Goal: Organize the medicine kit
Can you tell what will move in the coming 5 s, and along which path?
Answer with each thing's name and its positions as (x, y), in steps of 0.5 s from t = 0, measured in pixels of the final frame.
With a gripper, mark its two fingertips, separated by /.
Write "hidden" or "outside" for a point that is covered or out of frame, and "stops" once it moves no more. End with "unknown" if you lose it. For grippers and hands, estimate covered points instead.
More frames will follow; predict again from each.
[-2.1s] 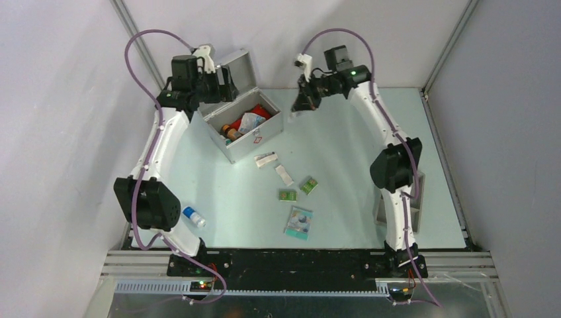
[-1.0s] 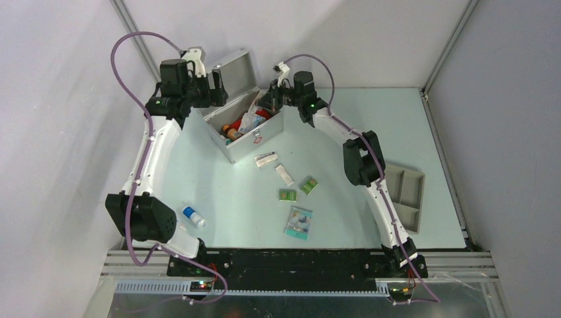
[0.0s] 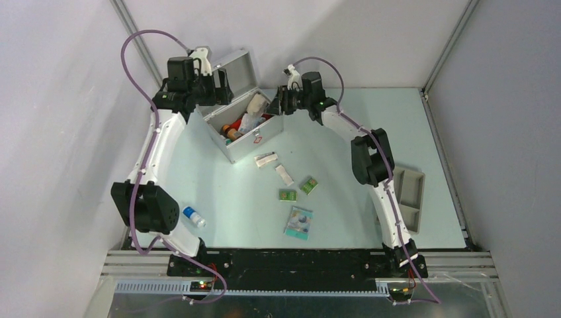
teal-edged plastic pouch: (299, 222) (299, 222) (299, 222) (299, 222) (299, 222) (299, 222) (299, 222) (299, 222) (302, 210) (281, 137) (257, 124)
robot's left gripper: (210, 95)/(233, 95) (212, 96)/(234, 95) (243, 100)/(260, 104) (254, 112)/(270, 117) (250, 101)/(267, 109) (241, 138)/(256, 151) (213, 159)/(232, 168) (198, 158)/(220, 162) (190, 145)/(213, 148) (189, 137)/(212, 140) (189, 134)/(212, 136)
robot's right gripper: (264, 112)/(270, 111) (266, 109)/(272, 107) (302, 112)/(308, 109) (313, 131)/(320, 127) (306, 155)/(310, 145) (307, 173)/(309, 164) (311, 211)/(307, 195) (303, 221)/(298, 208) (303, 203)/(303, 203) (289, 121)/(289, 121) (266, 105)/(267, 104)

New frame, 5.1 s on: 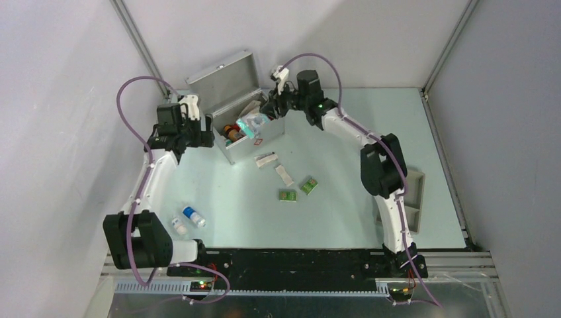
blue-labelled bottle: (194, 216) (194, 216) (194, 216) (195, 217) (205, 209) (217, 198) (221, 196) stops
grey divided tray: (401, 197) (401, 197) (401, 197) (401, 197) (401, 197) (401, 197) (401, 197) (401, 197) (394, 194) (347, 169) (329, 166)
robot's left gripper: (190, 135)/(213, 136) (173, 154)/(198, 155) (161, 203)/(187, 206) (167, 222)/(187, 224) (188, 209)/(198, 210) (205, 196)/(220, 200) (208, 129)/(227, 138) (234, 99)/(256, 108) (240, 105)/(261, 111) (242, 105)/(262, 113) (261, 111)/(270, 129)
robot's right gripper: (261, 110)/(265, 104) (271, 104)/(279, 94) (280, 112)/(289, 103) (280, 120)/(289, 110) (285, 124)/(293, 114) (299, 128)/(309, 117) (348, 134)/(363, 129) (397, 173)/(408, 173) (398, 190)/(398, 190) (334, 161)/(334, 161) (329, 160)/(331, 148)

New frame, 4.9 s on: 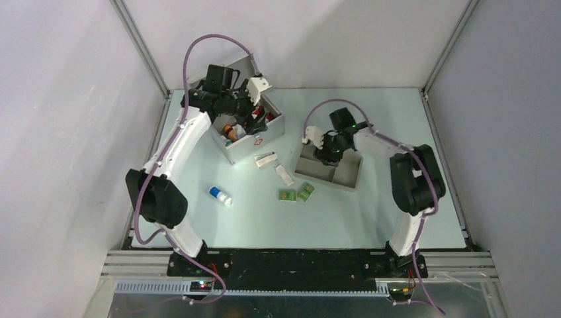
grey divided tray: (329, 166) (329, 166) (329, 166) (329, 169) (330, 173) (315, 104) (254, 103) (247, 112) (245, 117) stops
robot's left gripper: (257, 110)/(267, 128) (305, 143)/(302, 159) (322, 155)/(319, 165) (319, 160)/(317, 165) (317, 165)/(317, 165) (307, 105)/(307, 105) (242, 102)/(242, 102) (234, 124)/(234, 124) (232, 122)/(232, 122) (234, 124)/(234, 124) (234, 126)/(235, 126)
robot's right gripper: (325, 164)/(327, 152) (374, 141)/(385, 133) (369, 143)/(379, 138) (374, 141)/(384, 137) (376, 142)/(385, 138) (379, 133)/(388, 131) (367, 129)/(376, 127) (359, 136)/(368, 134) (351, 141)/(360, 136) stops

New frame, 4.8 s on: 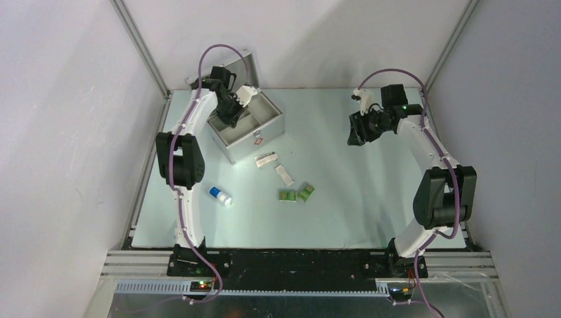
blue-labelled bottle: (221, 196) (221, 196) (221, 196) (221, 196) (222, 194) (224, 181) (230, 116) (228, 112) (230, 114) (237, 108) (245, 100)
robot's left gripper: (234, 126)/(234, 126) (229, 119)/(239, 128) (223, 126)/(235, 137) (222, 184)/(224, 200) (224, 191)/(220, 201) (227, 181)/(226, 189) (234, 109)/(236, 116) (228, 107)/(233, 113) (229, 111)/(234, 117) (232, 107)/(237, 112) (262, 104)/(263, 112)
robot's right gripper: (348, 143)/(357, 138) (340, 147)/(349, 141) (325, 158)/(334, 151) (316, 163)/(324, 154) (318, 163)/(325, 153) (319, 163)/(327, 154) (320, 164)/(328, 154) (321, 164)/(328, 154) stops

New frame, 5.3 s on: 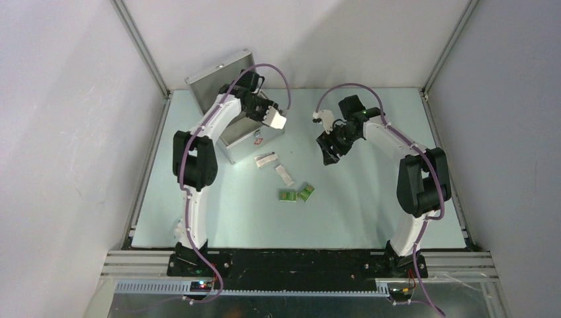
small white bottle: (181, 227) (181, 227) (181, 227) (181, 227) (181, 227) (181, 227) (188, 214) (213, 166) (254, 100) (258, 107) (255, 112)
robot's left gripper: (268, 109)/(264, 117) (270, 98)/(263, 112) (234, 113)/(238, 136) (189, 204)/(194, 220) (169, 207)/(186, 216) (174, 218)/(186, 221) (181, 222)/(182, 222) (213, 156)/(214, 156) (257, 90)/(257, 90) (261, 99)/(261, 99) (255, 105)/(255, 105)

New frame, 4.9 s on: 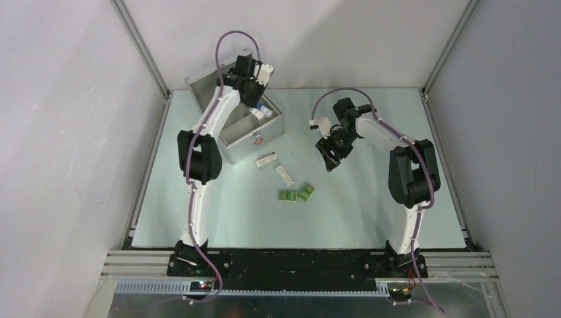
flat white bandage pack: (284, 175) (284, 175) (284, 175) (284, 175) (284, 175) (284, 175) (277, 170) (245, 129) (231, 112) (233, 117) hidden
robot's left gripper: (255, 104)/(255, 104) (249, 103)/(258, 108) (245, 98)/(255, 107) (276, 153)/(276, 165) (296, 164)/(293, 174) (283, 171)/(281, 176) (276, 170)/(276, 170) (242, 127)/(242, 127) (227, 112)/(231, 114) (236, 108)/(242, 114) (270, 142)/(274, 152)
robot's right gripper: (328, 170)/(335, 161) (328, 170)/(335, 161) (327, 170)/(335, 161) (329, 169)/(337, 160) (341, 156)/(351, 145) (341, 150)/(352, 140) (344, 154)/(355, 144) (339, 148)/(350, 139) (338, 156)/(347, 146) (338, 156)/(347, 145) (332, 152)/(341, 141)

